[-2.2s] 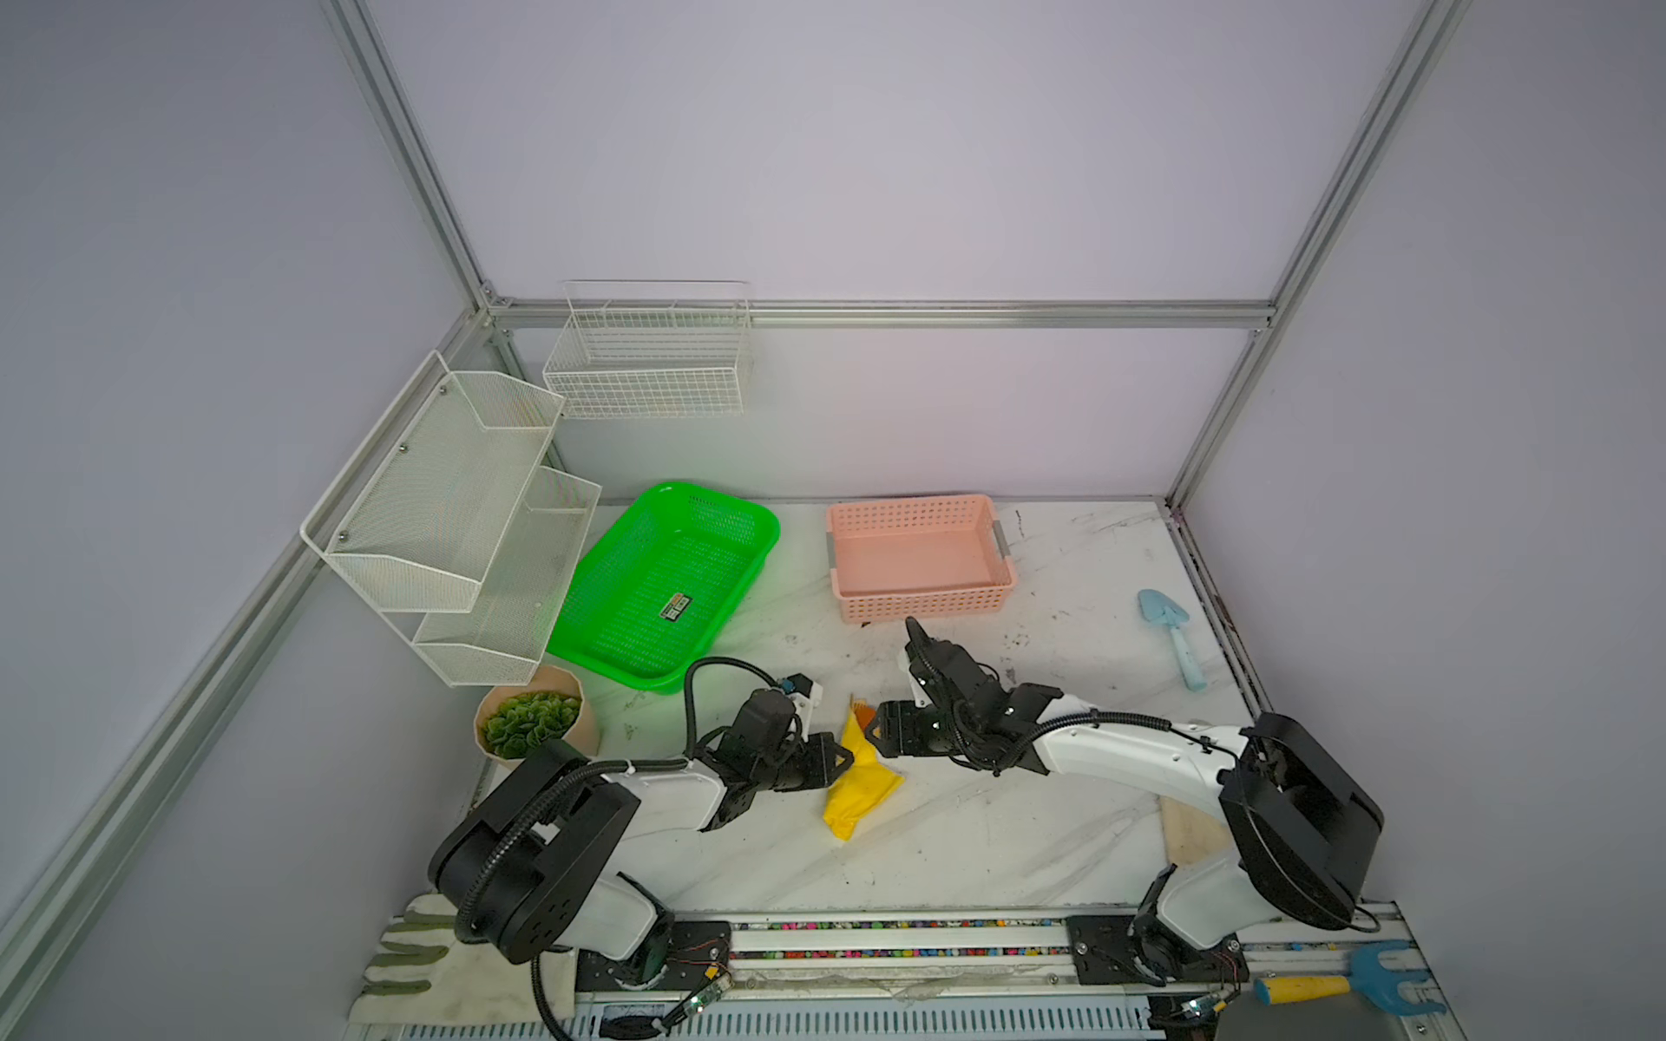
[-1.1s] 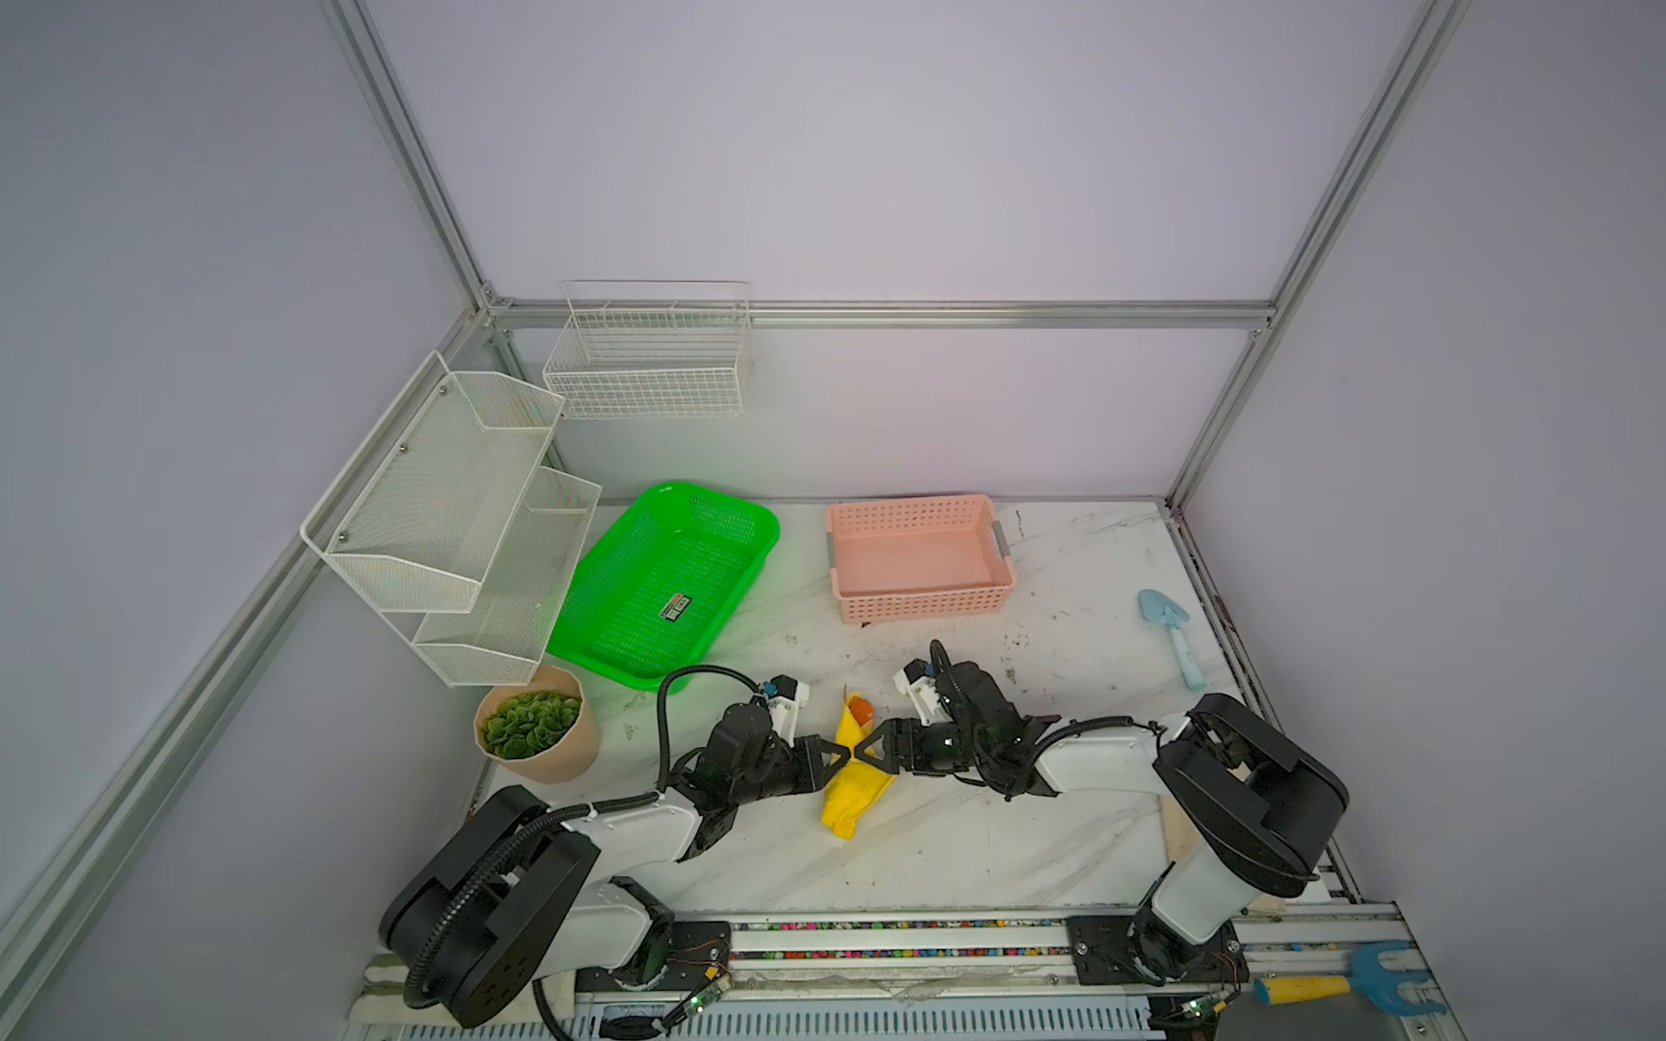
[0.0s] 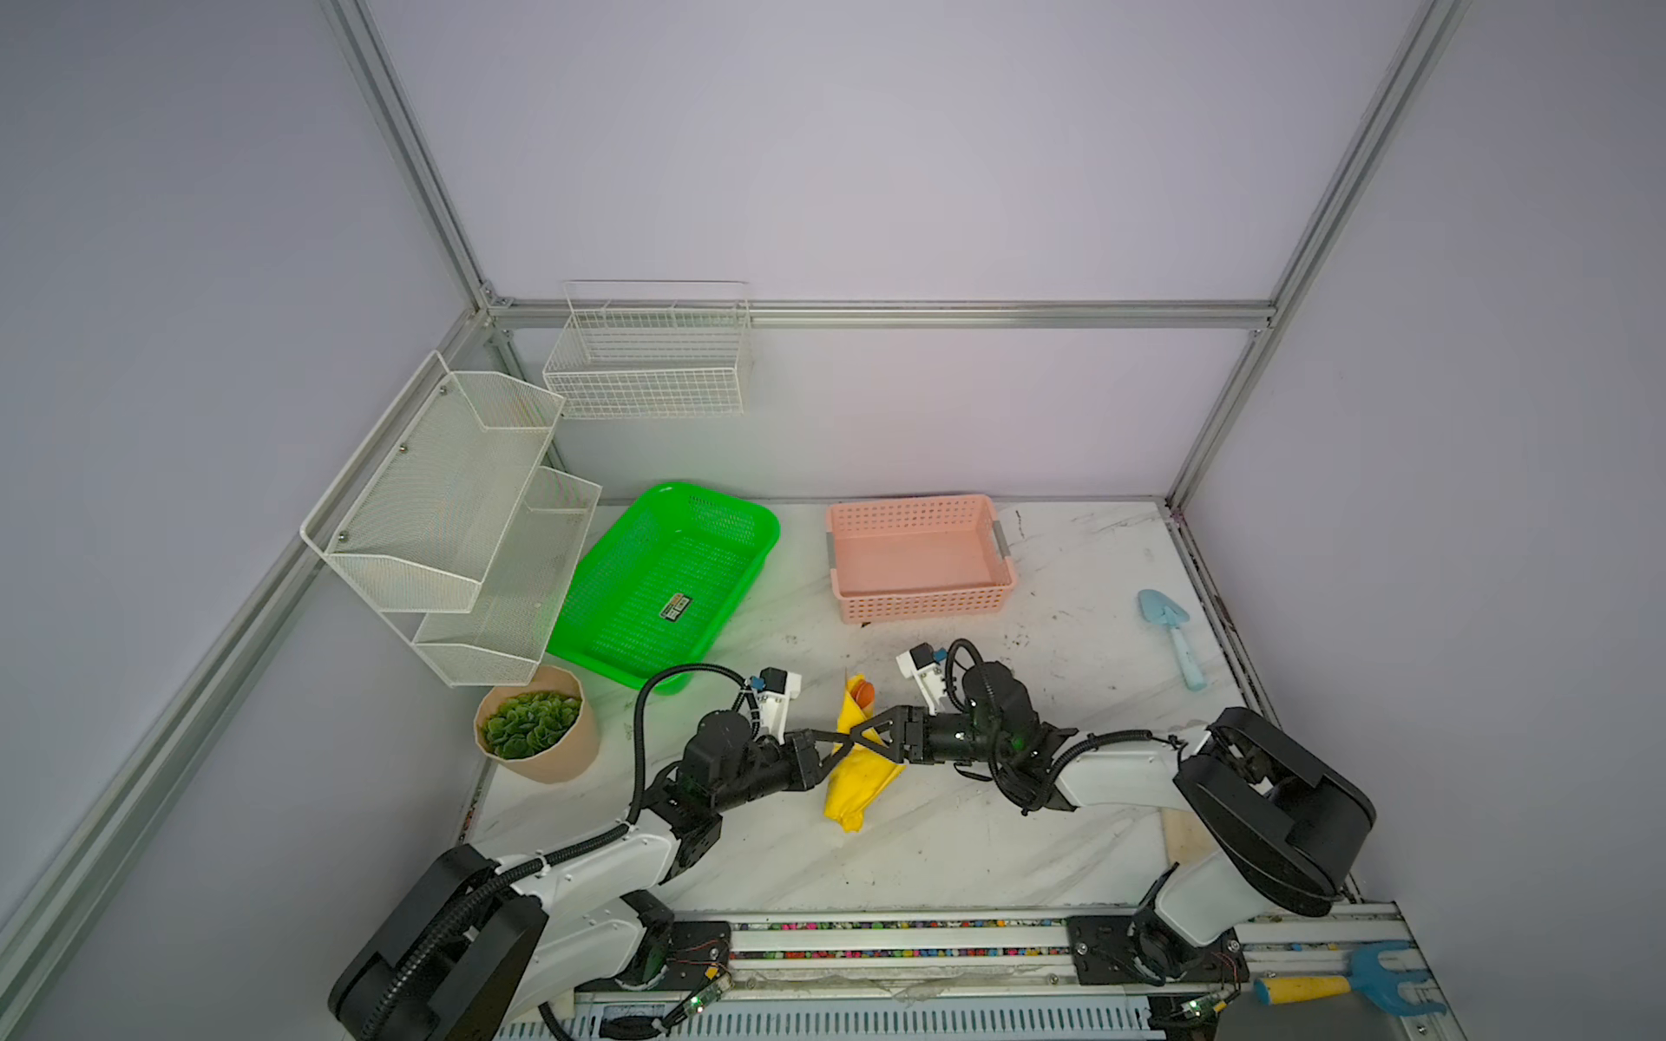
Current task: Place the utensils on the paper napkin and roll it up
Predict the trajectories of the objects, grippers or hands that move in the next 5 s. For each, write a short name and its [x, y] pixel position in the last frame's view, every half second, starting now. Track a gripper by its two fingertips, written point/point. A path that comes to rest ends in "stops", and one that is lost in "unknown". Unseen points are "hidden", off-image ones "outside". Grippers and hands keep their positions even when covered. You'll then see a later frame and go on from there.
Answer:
yellow paper napkin: [859, 760] [859, 757] [859, 755] [862, 750] [862, 747] [862, 741] [864, 725] stops
orange plastic spoon: [856, 737] [856, 734] [856, 731] [859, 723] [859, 718] [860, 713] [861, 699] stops
robot's right gripper: [853, 733]/[869, 736] [858, 729]/[872, 730] [854, 732]/[870, 732] [851, 727]/[859, 727] [854, 721]/[855, 721] [855, 713]/[856, 713] [856, 700]/[856, 701] [853, 694]/[854, 694] [852, 693]/[855, 694] [847, 691]/[848, 689] [843, 687]/[843, 687]

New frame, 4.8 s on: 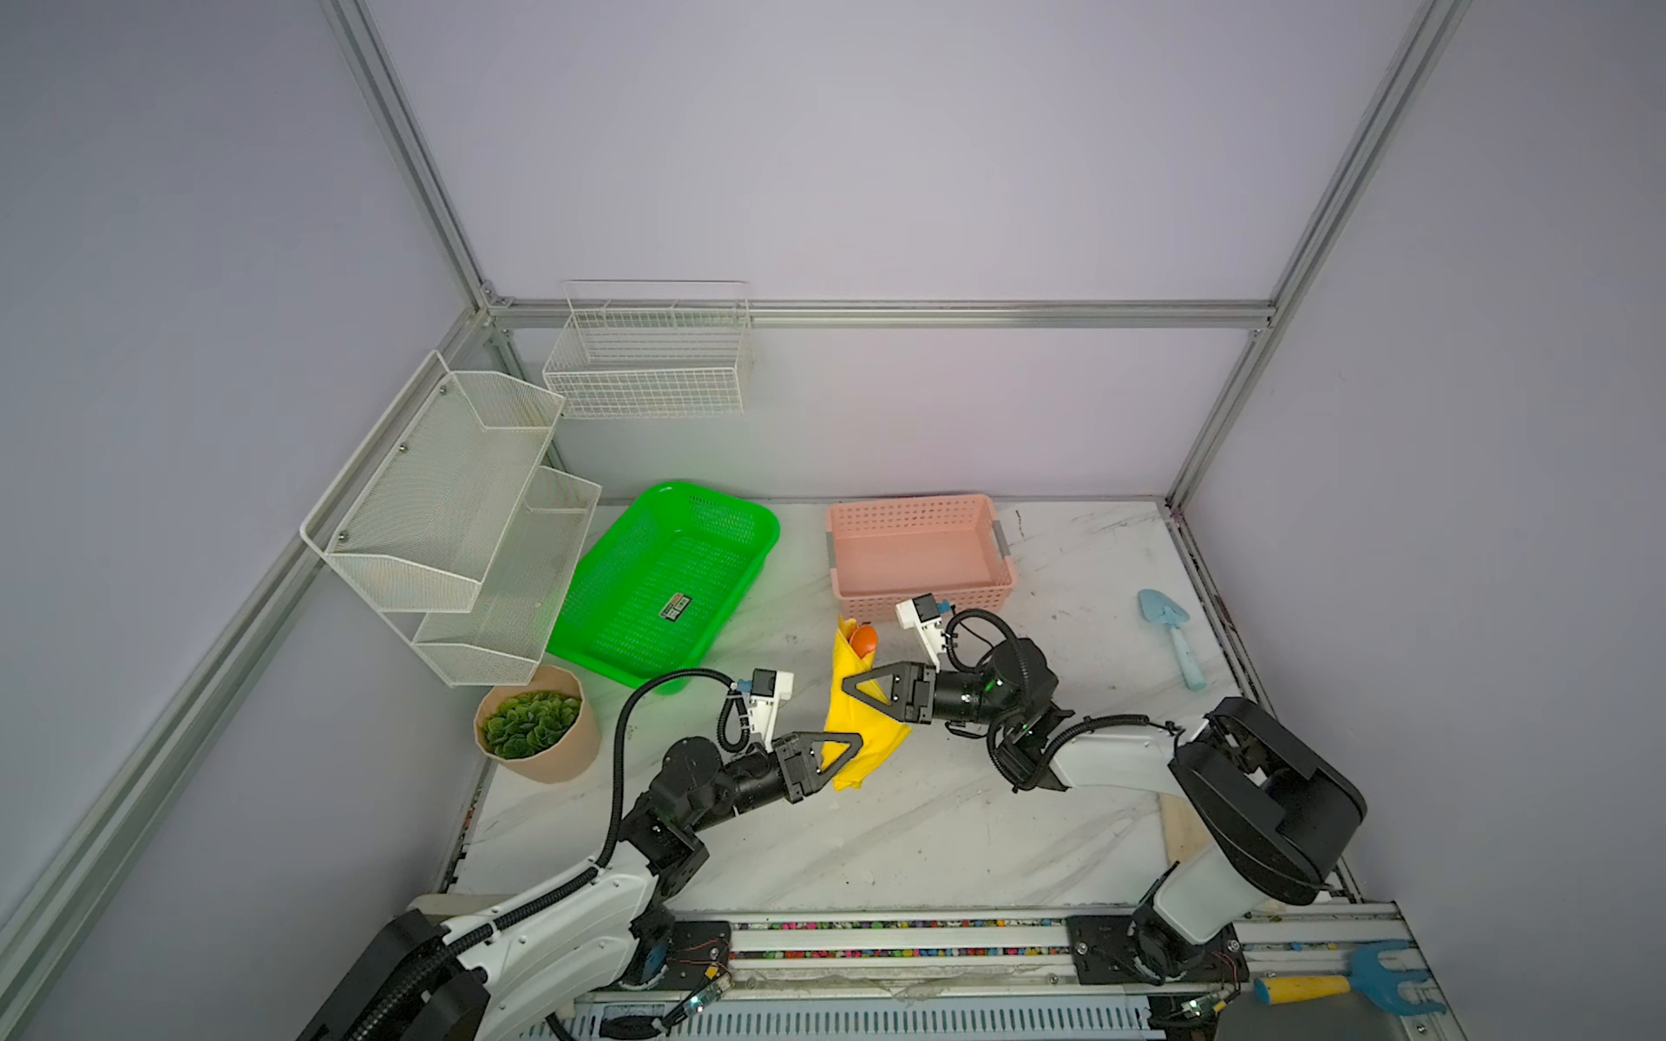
robot's left gripper: [858, 742]/[860, 742] [856, 745]/[862, 746] [853, 751]/[862, 751] [864, 750]/[866, 750] [864, 749]/[865, 749] [871, 751]/[872, 751] [864, 750]/[872, 754] [851, 728]/[864, 731] [860, 698]/[871, 702] [870, 704]/[874, 705] [870, 717]/[878, 720]

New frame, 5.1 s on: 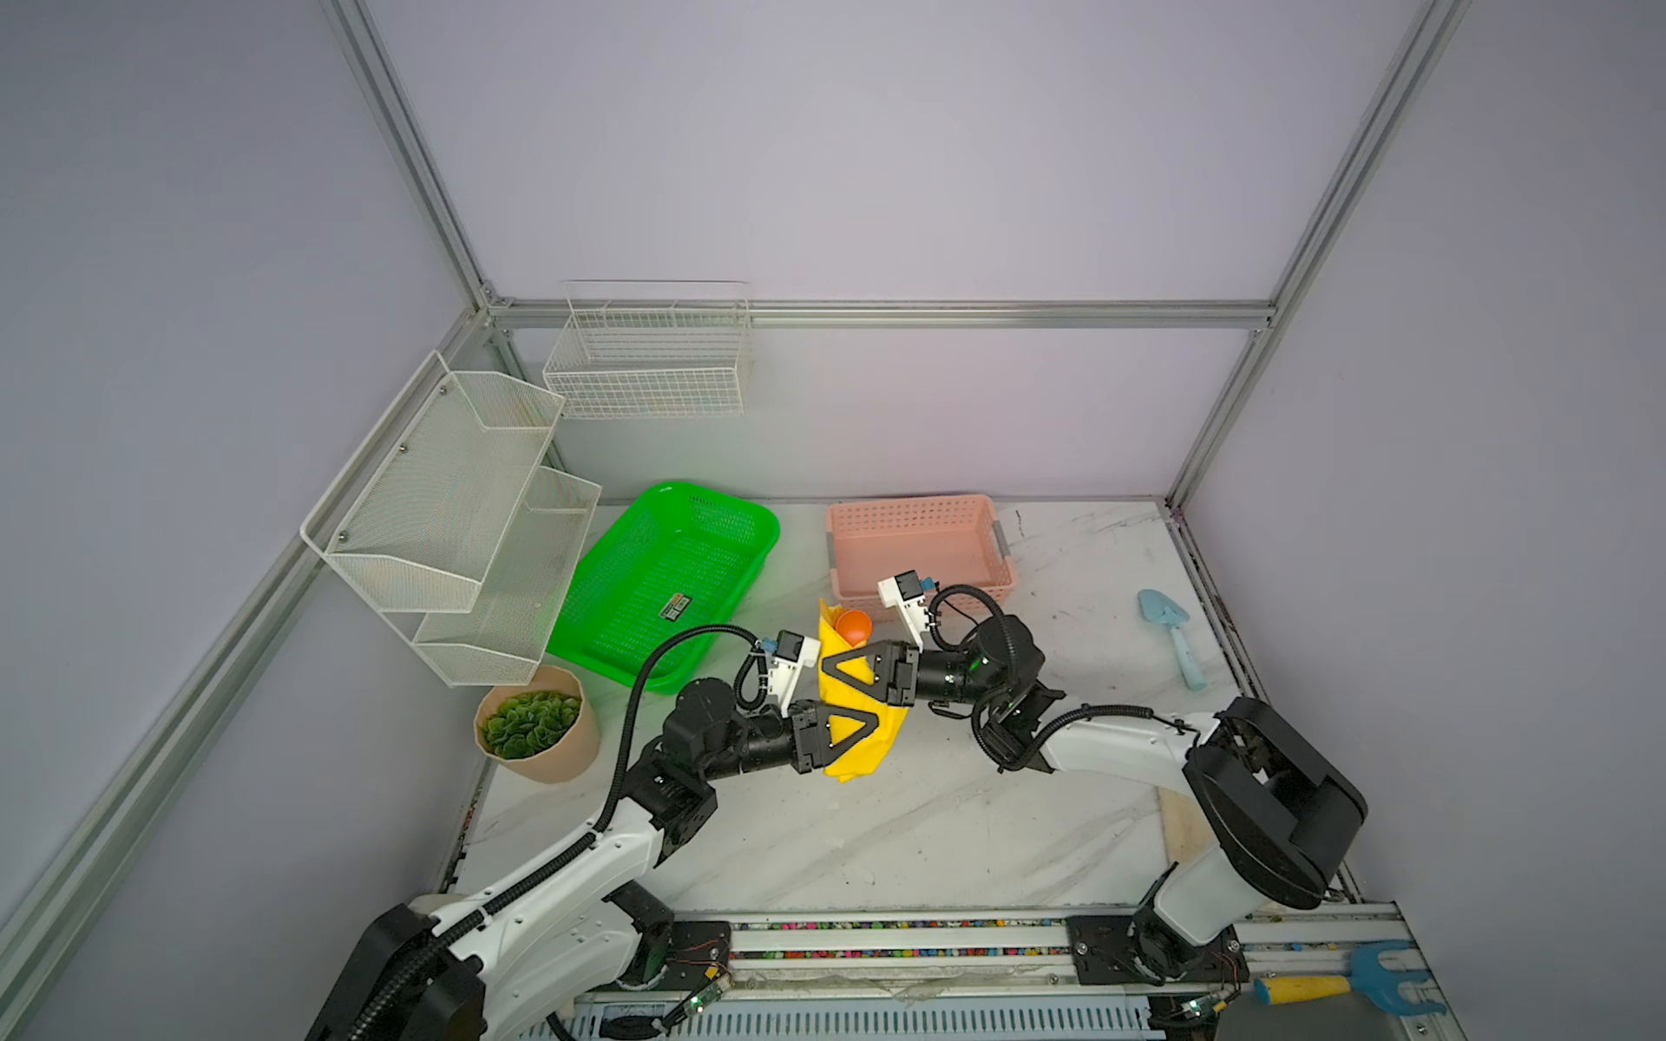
yellow paper napkin: [859, 700] [859, 695] [862, 692] [862, 687] [862, 680] [869, 674] [869, 677] [869, 679] [869, 679] [863, 671] [845, 661]
orange plastic spoon: [851, 674] [851, 669] [856, 666] [854, 664] [856, 656] [864, 651] [864, 651] [864, 656] [866, 656] [859, 648] [842, 635]
robot's left gripper: [871, 719]/[876, 721] [870, 727]/[875, 729] [870, 730]/[877, 734] [868, 733]/[870, 734] [864, 734]/[868, 737] [859, 726]/[872, 733] [863, 706]/[876, 717] [872, 685]/[882, 692] [879, 685]/[881, 687] [875, 678]/[876, 679] [859, 662]/[860, 664]
robot's right gripper: [823, 666]/[823, 666] [824, 660]/[824, 659] [827, 656]/[827, 655] [826, 651]/[826, 650] [827, 643]/[827, 643] [832, 639]/[832, 638] [833, 639]/[834, 638] [834, 644]/[834, 643] [834, 645]/[834, 644] [847, 640]/[849, 631] [894, 633]/[908, 606]

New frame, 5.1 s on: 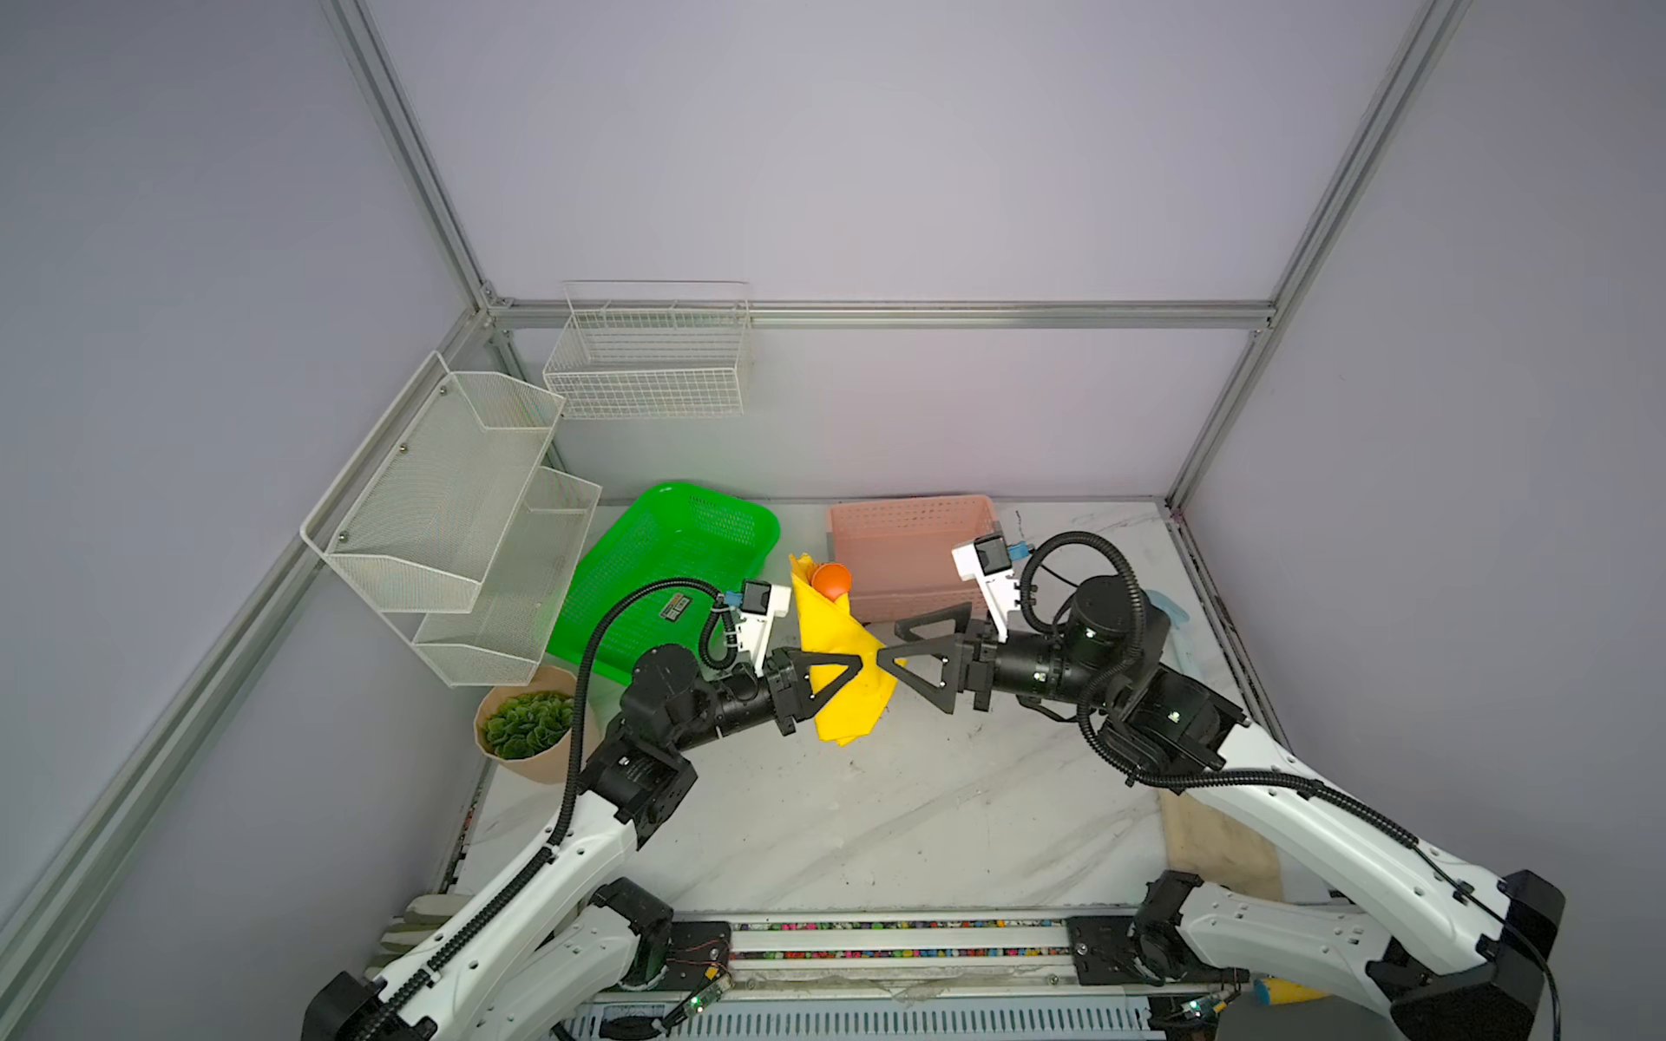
robot's left gripper: [857, 660]/[859, 661] [856, 657]/[858, 658] [856, 650]/[858, 652] [858, 643]/[859, 644] [861, 640]/[862, 642] [861, 638]/[866, 644] [856, 640]/[863, 645] [856, 631]/[860, 635] [849, 619]/[854, 623] stops
robot's right gripper: [878, 658]/[894, 631] [845, 691]/[865, 665] [838, 704]/[856, 680] [845, 700]/[856, 682] [843, 689]/[844, 687] [843, 689]/[844, 686] [843, 697]/[845, 694] [843, 701]/[844, 698] [843, 705]/[843, 702] [842, 702]/[843, 699] [889, 699]/[905, 667]

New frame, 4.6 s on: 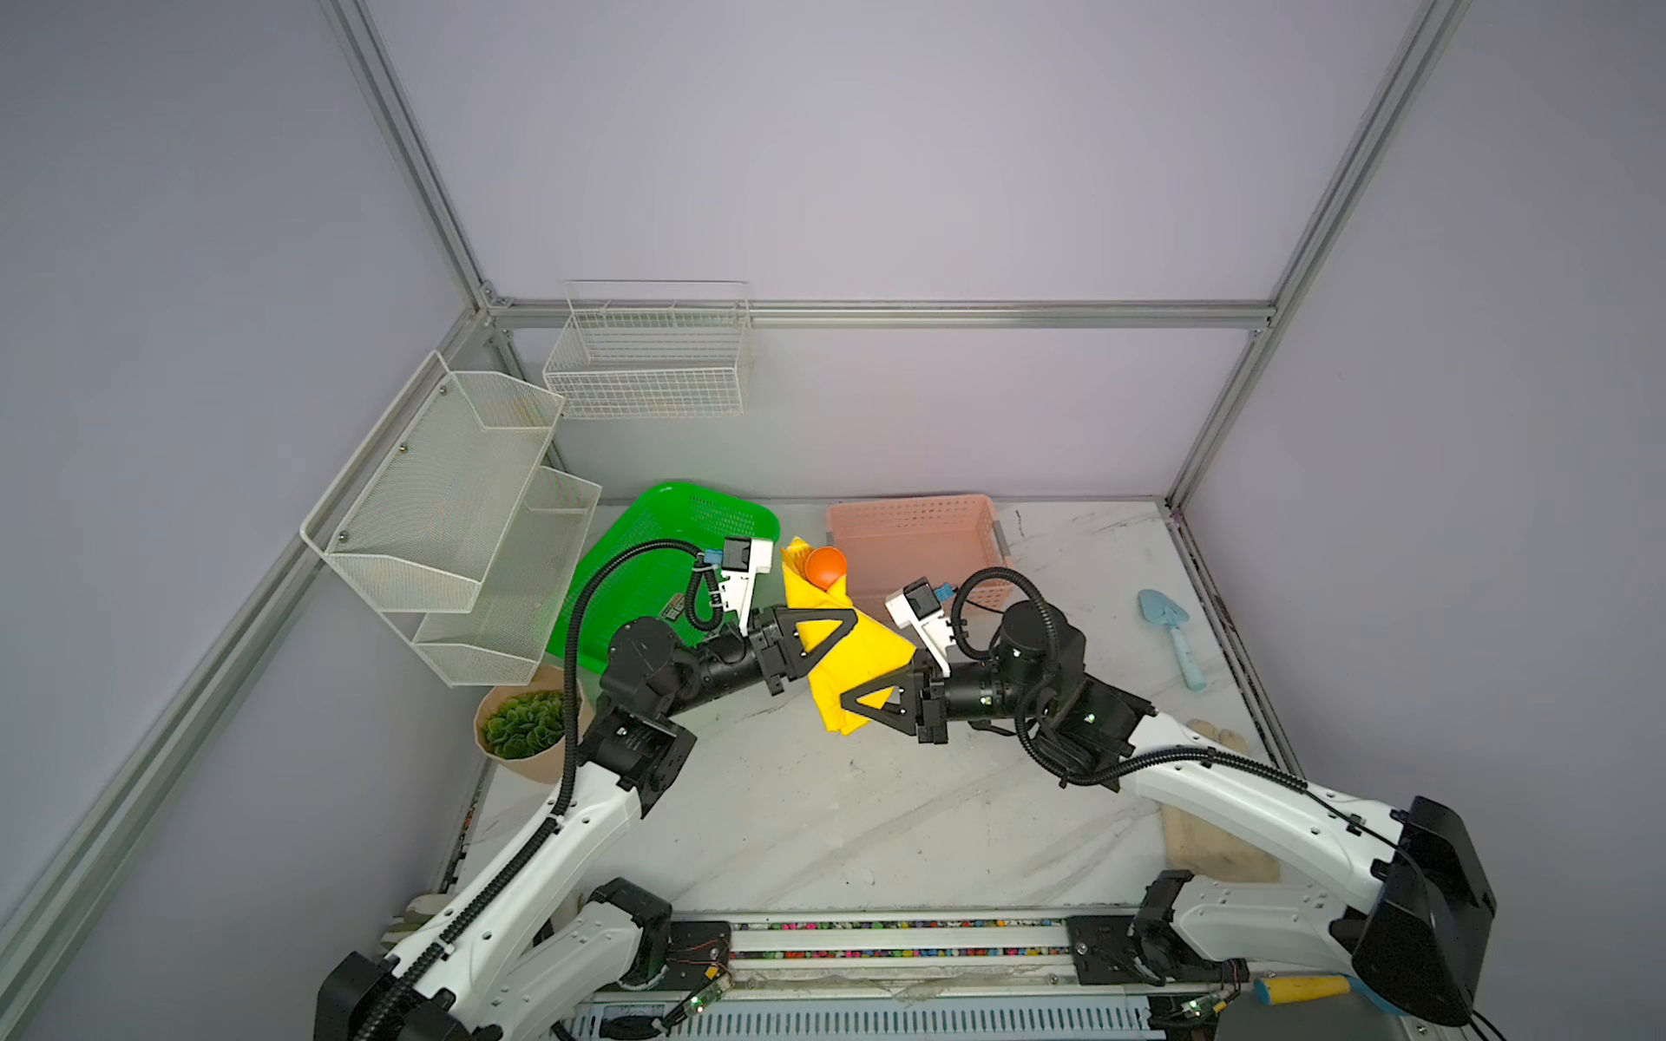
yellow paper napkin: [843, 645] [838, 643] [830, 640] [826, 639] [823, 638] stops
robot's right gripper: [842, 702]/[843, 698] [904, 688]/[924, 653] [861, 690]/[886, 644] [862, 665]/[894, 616] [821, 699]/[852, 651] [808, 696]/[829, 655] [800, 688]/[812, 661] [797, 682]/[800, 675] [800, 696]/[801, 690] stops

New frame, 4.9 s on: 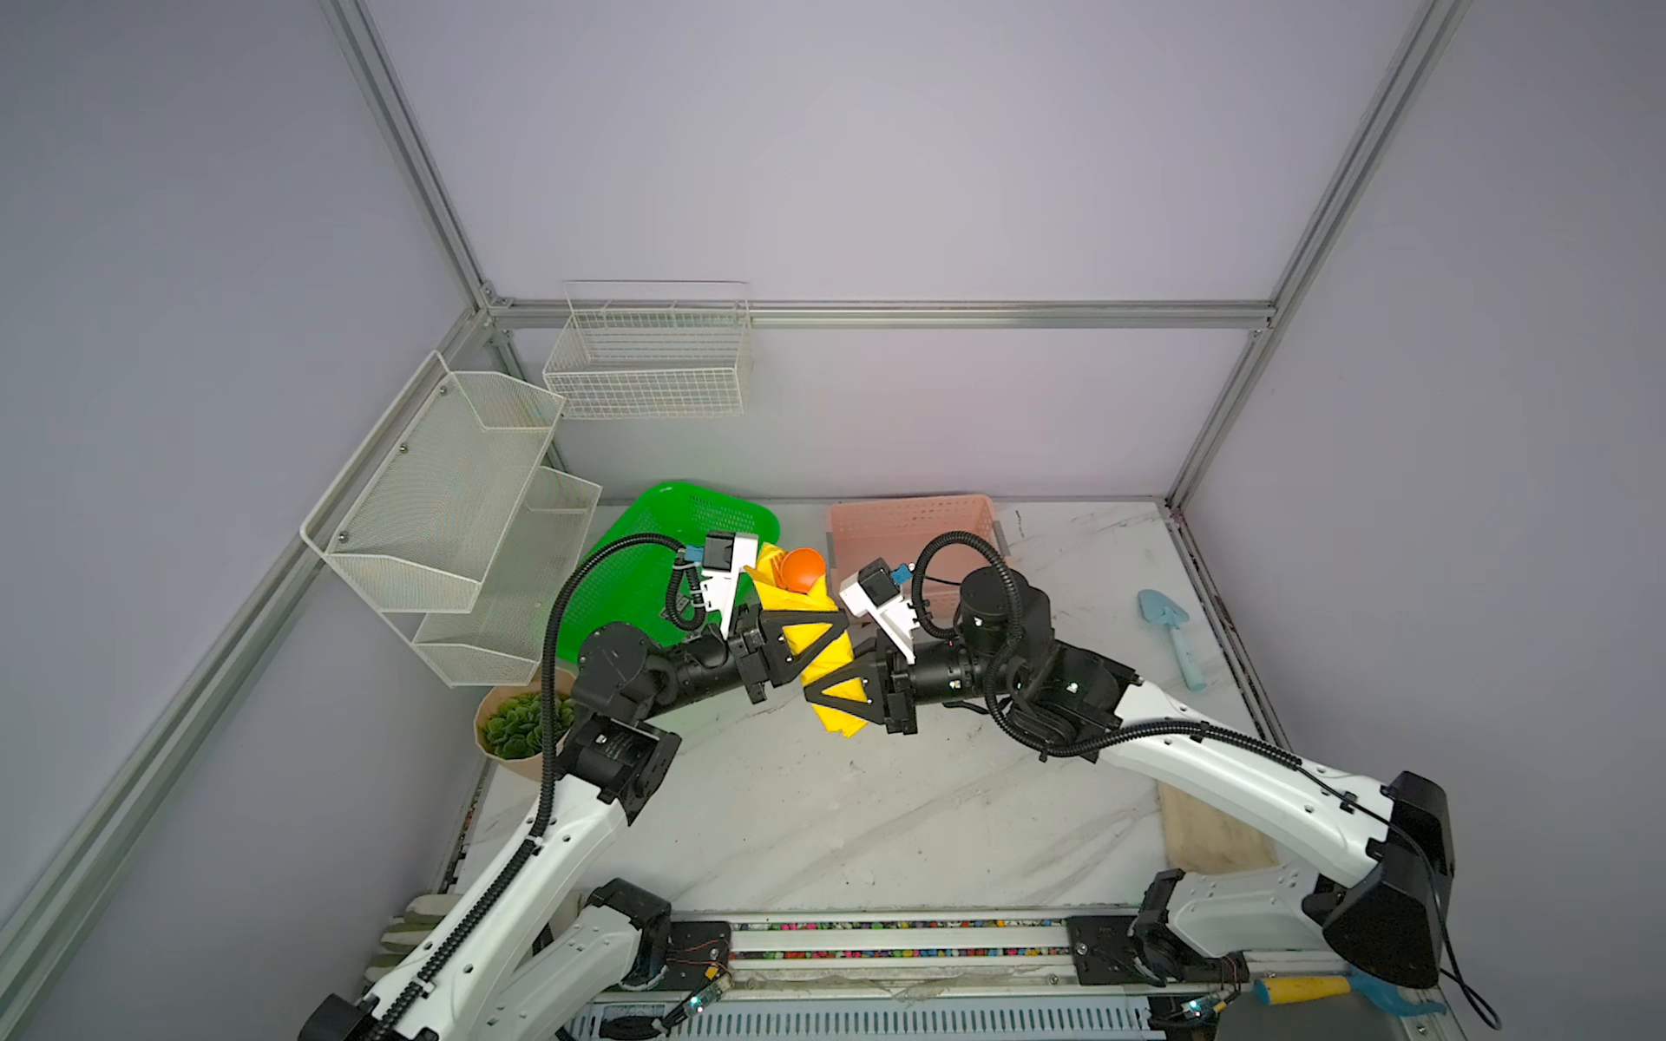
robot's right gripper: [808, 689]/[809, 683] [810, 694]/[812, 687] [828, 670]/[830, 633] [806, 681]/[805, 660] [801, 677]/[800, 664] [793, 693]/[793, 689] [806, 713]/[804, 696] [808, 714]/[806, 702] [813, 714]/[812, 710] stops

